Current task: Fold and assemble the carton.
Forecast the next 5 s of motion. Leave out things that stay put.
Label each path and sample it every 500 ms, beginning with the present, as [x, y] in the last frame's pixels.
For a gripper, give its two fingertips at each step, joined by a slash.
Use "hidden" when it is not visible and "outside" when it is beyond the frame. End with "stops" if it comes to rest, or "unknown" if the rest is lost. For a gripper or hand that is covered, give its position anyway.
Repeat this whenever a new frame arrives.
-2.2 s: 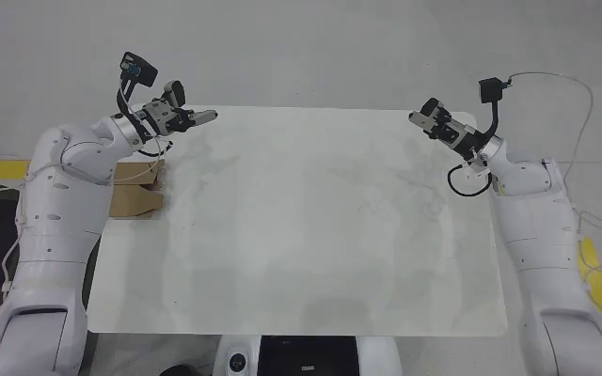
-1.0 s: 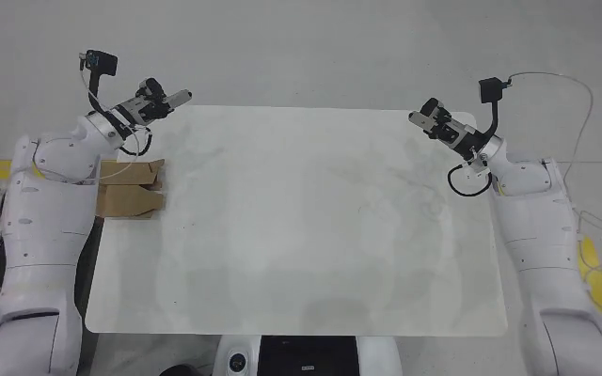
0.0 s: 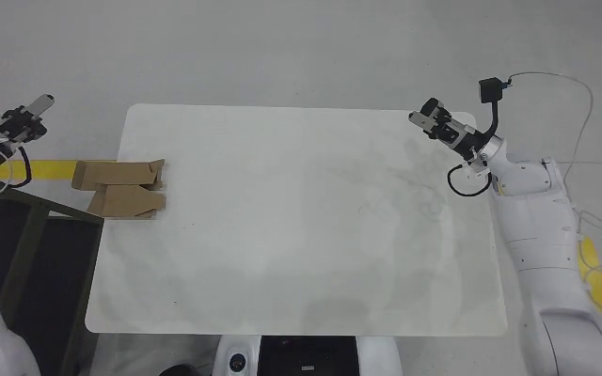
brown cardboard carton: [122, 188] [122, 188] [122, 188] [124, 188] [127, 183] [143, 163] [179, 130] [214, 97] [262, 106] [286, 153] [292, 179]
robot's left gripper: [34, 122]/[48, 97] [10, 162]/[37, 131] [39, 203]/[65, 172] [68, 190]/[79, 161] [85, 174]/[89, 160] [72, 140]/[72, 140] [68, 87]/[68, 87] [145, 40]/[145, 40] [235, 57]/[235, 57] [278, 109]/[278, 109] [288, 127]/[288, 127]
robot's right gripper: [411, 117]/[419, 105] [411, 117]/[419, 105] [411, 117]/[419, 105] [411, 117]/[419, 105] [411, 117]/[419, 105] [411, 117]/[419, 105] [411, 117]/[419, 105] [411, 117]/[419, 105] [411, 117]/[419, 105] [411, 117]/[419, 105] [387, 134]/[387, 123]

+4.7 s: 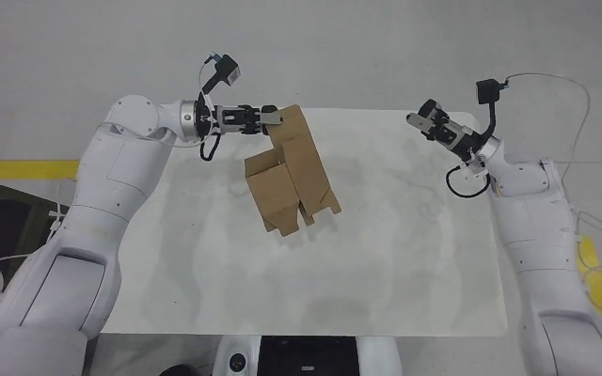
brown cardboard carton: [290, 173] [294, 183] [297, 193] [300, 196] [302, 191] [325, 160] [324, 147] [324, 145] [325, 144] [316, 141] [317, 175]
robot's left gripper: [282, 119]/[282, 119] [291, 132]/[291, 131] [297, 140]/[297, 140] [299, 141]/[299, 140] [294, 133]/[294, 130] [261, 112]/[261, 104] [283, 154]/[286, 151] [291, 168]/[295, 166] [299, 170]/[299, 170] [285, 164]/[285, 164] [284, 188]/[284, 187]
robot's right gripper: [409, 119]/[417, 107] [365, 146]/[359, 136] [330, 179]/[317, 169] [313, 188]/[307, 180] [309, 183]/[308, 183] [335, 148]/[335, 148] [335, 135]/[335, 135] [336, 133]/[336, 133] [336, 132]/[336, 133] [361, 131]/[349, 135] [376, 142]/[361, 146]

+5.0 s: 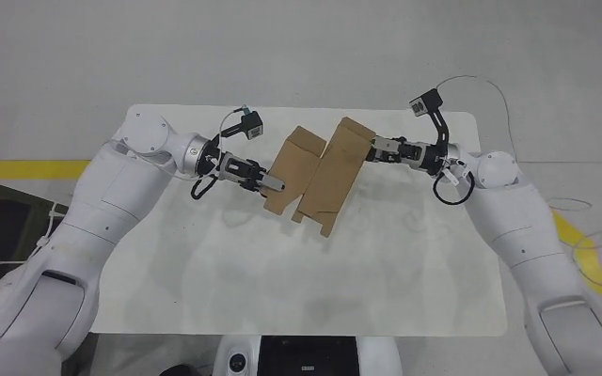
brown cardboard carton: [317, 175] [314, 195] [311, 198] [311, 198] [319, 180] [323, 166] [326, 152] [329, 138] [324, 140] stops
robot's left gripper: [284, 188]/[284, 187] [279, 202]/[279, 202] [276, 205]/[276, 205] [276, 206]/[276, 206] [265, 169]/[267, 164] [268, 140]/[272, 122] [279, 147]/[282, 123] [280, 144]/[280, 121] [284, 146]/[287, 125] [284, 140]/[288, 122] [284, 141]/[288, 132]
robot's right gripper: [376, 142]/[361, 146] [365, 164]/[350, 162] [360, 172]/[346, 170] [342, 176]/[341, 176] [348, 166]/[347, 167] [365, 141]/[365, 141] [360, 131]/[360, 131] [359, 134]/[359, 134] [355, 134]/[355, 134] [354, 137]/[354, 137] [353, 139]/[353, 139]

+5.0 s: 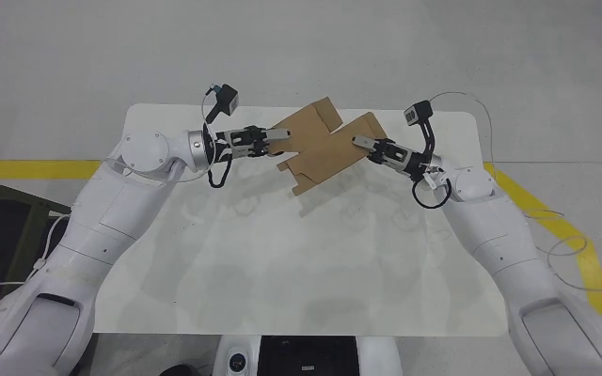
brown cardboard carton: [324, 144] [324, 145] [313, 133] [305, 165] [308, 186] [308, 189] [307, 193] [311, 193] [316, 191] [315, 194] [313, 195]
robot's left gripper: [284, 141]/[288, 132] [286, 142]/[286, 141] [283, 128]/[283, 128] [282, 155]/[282, 155] [286, 175]/[286, 175] [287, 179]/[287, 179] [287, 181]/[287, 181] stops
robot's right gripper: [353, 139]/[353, 139] [352, 139]/[352, 139] [364, 136]/[359, 142] [384, 139]/[366, 136] [379, 158]/[341, 164] [368, 170]/[330, 179] [363, 169]/[325, 181] [364, 166]/[323, 183] [369, 164]/[329, 181] [349, 170]/[317, 186] [320, 181]/[305, 190]

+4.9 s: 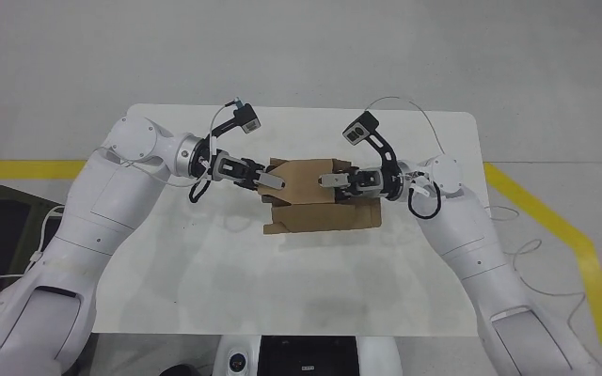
brown cardboard carton: [314, 196] [310, 195] [306, 195] [301, 189] [300, 188] [299, 187] [297, 182] [297, 183] [298, 185] stops
robot's left gripper: [285, 185]/[285, 185] [285, 186]/[285, 186] [285, 187]/[285, 187] [284, 187]/[284, 187] [284, 187]/[284, 187] [284, 187]/[284, 187] [280, 183]/[280, 183] [281, 183]/[281, 183] [272, 180]/[272, 180] [275, 183]/[275, 183] [278, 187]/[278, 187]
robot's right gripper: [323, 180]/[306, 190] [312, 185]/[304, 190] [311, 186]/[304, 190] [320, 177]/[306, 182] [325, 176]/[307, 182] [313, 177]/[304, 180] [333, 163]/[310, 165] [333, 163]/[310, 165] [333, 163]/[310, 165] [331, 172]/[303, 179] [327, 170]/[298, 178]

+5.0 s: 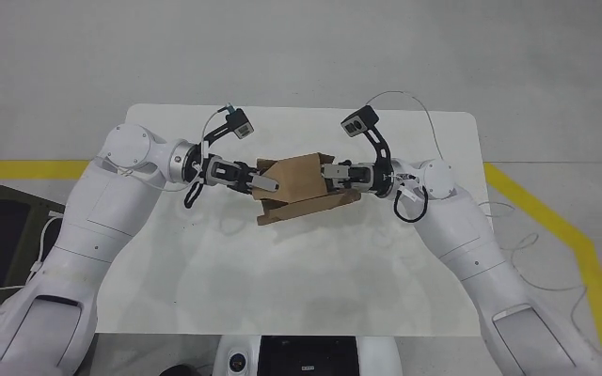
brown cardboard carton: [302, 187] [308, 195] [306, 194] [306, 193] [303, 190] [302, 189] [305, 193] [295, 207] [299, 196] [302, 176] [309, 161]
robot's left gripper: [278, 187]/[278, 187] [280, 192]/[280, 192] [279, 194]/[279, 194] [276, 188]/[265, 176] [278, 188]/[249, 166] [289, 194]/[265, 174] [275, 180]/[251, 156] [273, 172]/[251, 147] [272, 168]/[254, 148] [277, 176]/[263, 161] [281, 183]/[268, 172]
robot's right gripper: [327, 170]/[298, 178] [304, 182]/[297, 184] [300, 184]/[300, 184] [299, 183]/[299, 183] [294, 181]/[294, 181] [289, 180]/[289, 180] [299, 182]/[299, 182] [287, 203]/[287, 203] [288, 185]/[288, 186] [293, 164]/[293, 164] [304, 147]/[304, 147]

